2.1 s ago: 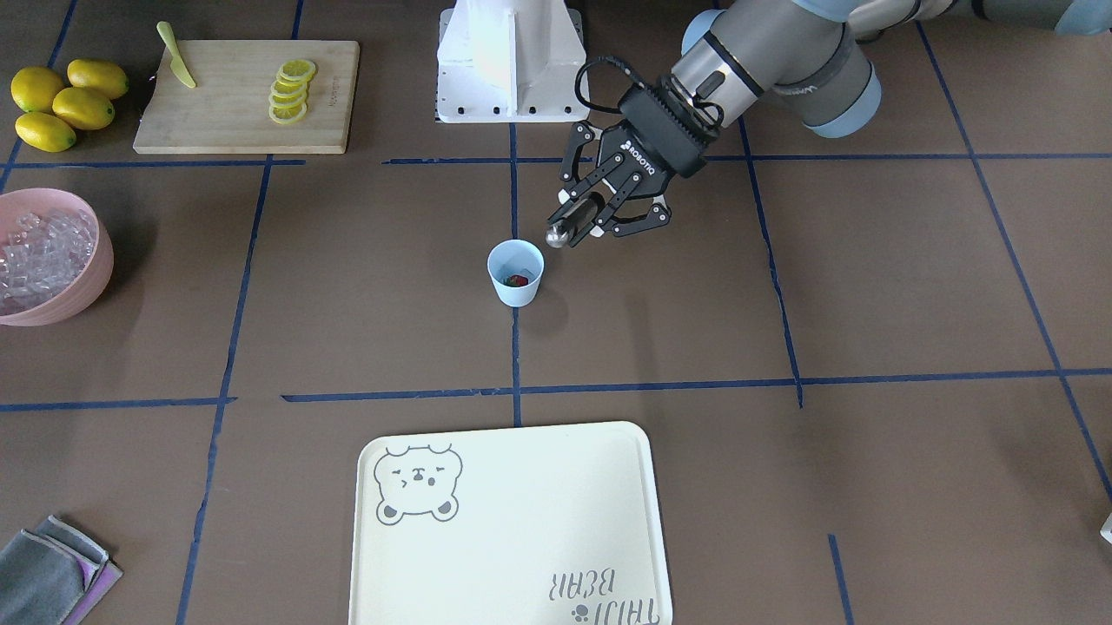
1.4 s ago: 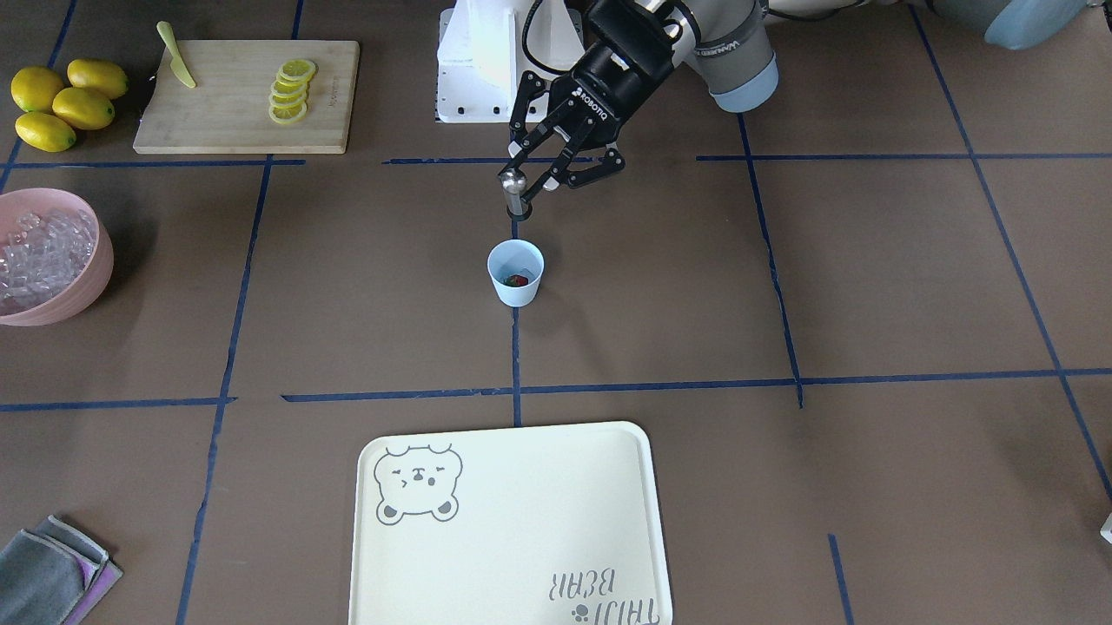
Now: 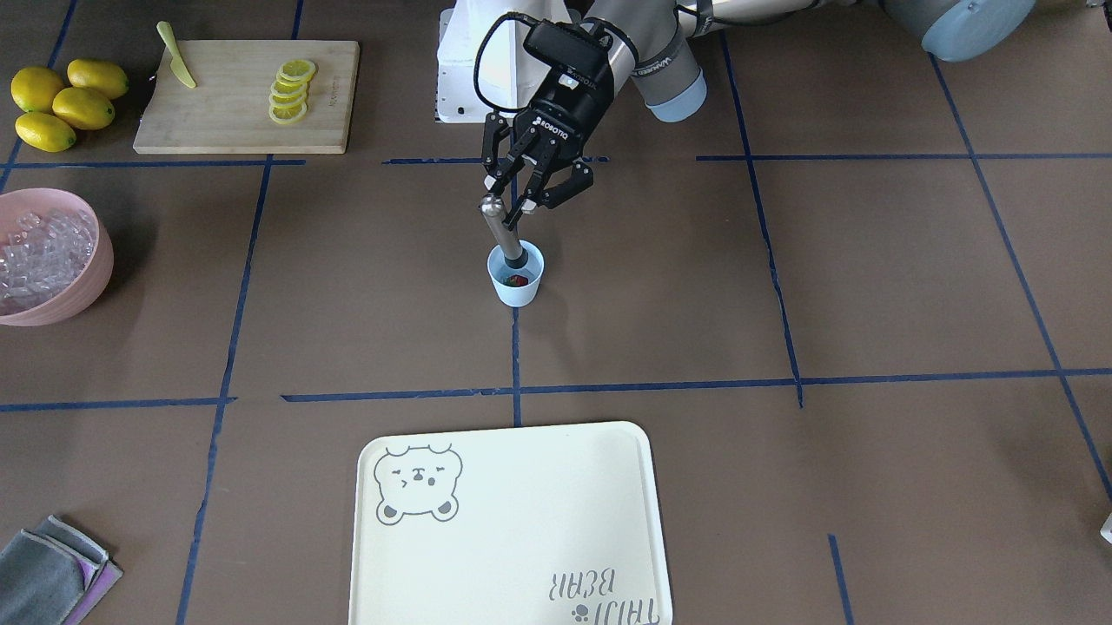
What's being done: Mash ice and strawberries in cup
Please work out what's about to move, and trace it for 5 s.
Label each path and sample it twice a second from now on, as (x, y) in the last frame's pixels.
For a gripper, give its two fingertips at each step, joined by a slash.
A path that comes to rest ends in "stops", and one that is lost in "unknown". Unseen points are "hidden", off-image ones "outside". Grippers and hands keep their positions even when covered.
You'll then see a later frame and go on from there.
steel muddler with black tip: (504, 236) (505, 242) (505, 247) (498, 238) (488, 223) (478, 209) (590, 247) (711, 276) (833, 269) (955, 262) (995, 261)
robot's left gripper: (502, 228)/(482, 216) (504, 241)/(485, 229) (502, 244)/(483, 232) (502, 244)/(483, 233) (480, 229)/(461, 218) (469, 198)/(449, 185) (554, 215)/(531, 205) (723, 311)/(699, 302) (921, 313)/(896, 308) (1002, 297)/(980, 297) (1021, 299)/(1000, 301)

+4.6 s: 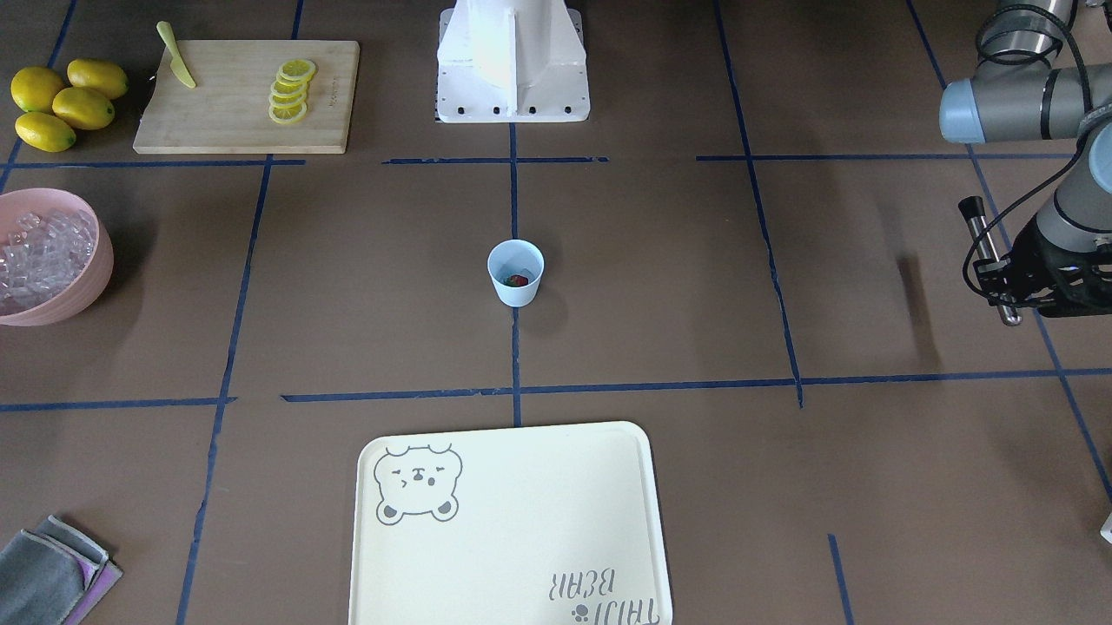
robot's left gripper: (1012, 298)/(991, 300) (1023, 300)/(1003, 302) (1023, 299)/(1004, 302) (1022, 299)/(1003, 301) (1020, 300)/(1000, 302) (1018, 309)/(998, 311) (1018, 310)/(998, 311) (1038, 305)/(977, 309) (1059, 263)/(996, 257) outside outside

